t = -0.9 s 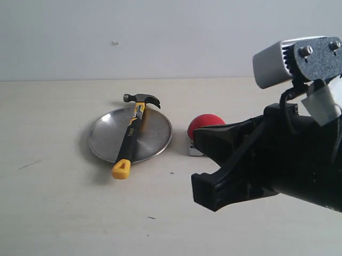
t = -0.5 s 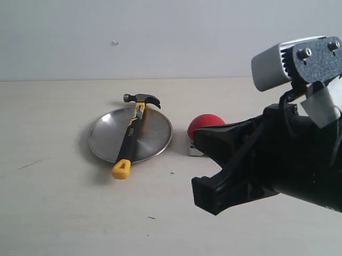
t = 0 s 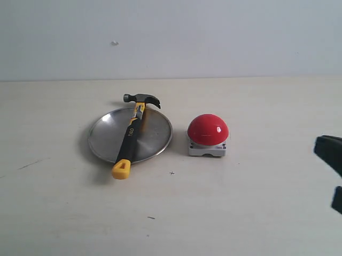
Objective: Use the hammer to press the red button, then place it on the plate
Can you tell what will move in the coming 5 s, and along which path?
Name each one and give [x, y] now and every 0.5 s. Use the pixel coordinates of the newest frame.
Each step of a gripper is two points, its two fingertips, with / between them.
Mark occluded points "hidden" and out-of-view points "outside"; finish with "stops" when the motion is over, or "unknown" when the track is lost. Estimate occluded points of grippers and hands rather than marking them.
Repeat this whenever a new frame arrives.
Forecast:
robot's right gripper: [308, 146]/[308, 146] outside outside outside outside stops

